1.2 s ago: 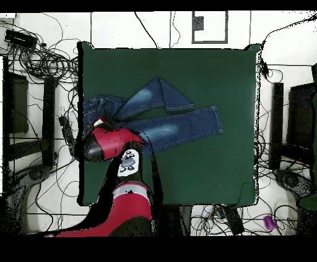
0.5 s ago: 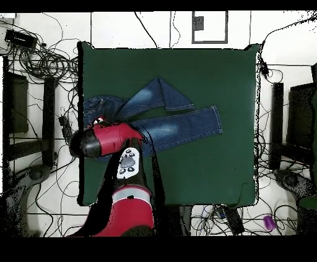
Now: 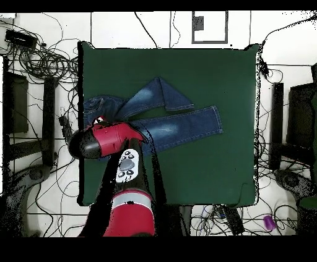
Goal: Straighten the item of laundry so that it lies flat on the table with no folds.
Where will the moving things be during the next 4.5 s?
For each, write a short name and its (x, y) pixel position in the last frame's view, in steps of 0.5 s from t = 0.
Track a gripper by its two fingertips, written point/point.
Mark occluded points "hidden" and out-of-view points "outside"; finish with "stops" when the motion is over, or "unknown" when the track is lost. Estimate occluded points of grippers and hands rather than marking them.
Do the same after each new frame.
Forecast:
gripper: (108, 118)/(115, 125) (115, 120)/(121, 128) (124, 113)/(130, 122) (137, 115)/(143, 123) (149, 126)/(156, 133) (155, 138)/(161, 144) (156, 139)/(162, 146) stops

